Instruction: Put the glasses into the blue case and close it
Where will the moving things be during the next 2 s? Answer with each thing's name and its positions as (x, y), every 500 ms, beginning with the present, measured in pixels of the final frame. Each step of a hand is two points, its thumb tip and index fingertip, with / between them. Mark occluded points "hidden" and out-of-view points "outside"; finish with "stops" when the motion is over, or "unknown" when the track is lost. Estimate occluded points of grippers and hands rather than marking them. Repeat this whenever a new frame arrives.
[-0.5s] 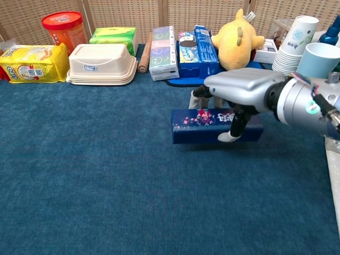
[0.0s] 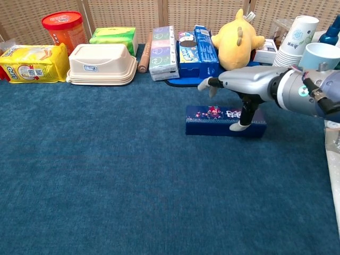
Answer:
five-fingered robot hand: (231, 127)/(199, 88) (257, 106)/(225, 59) outside outside outside

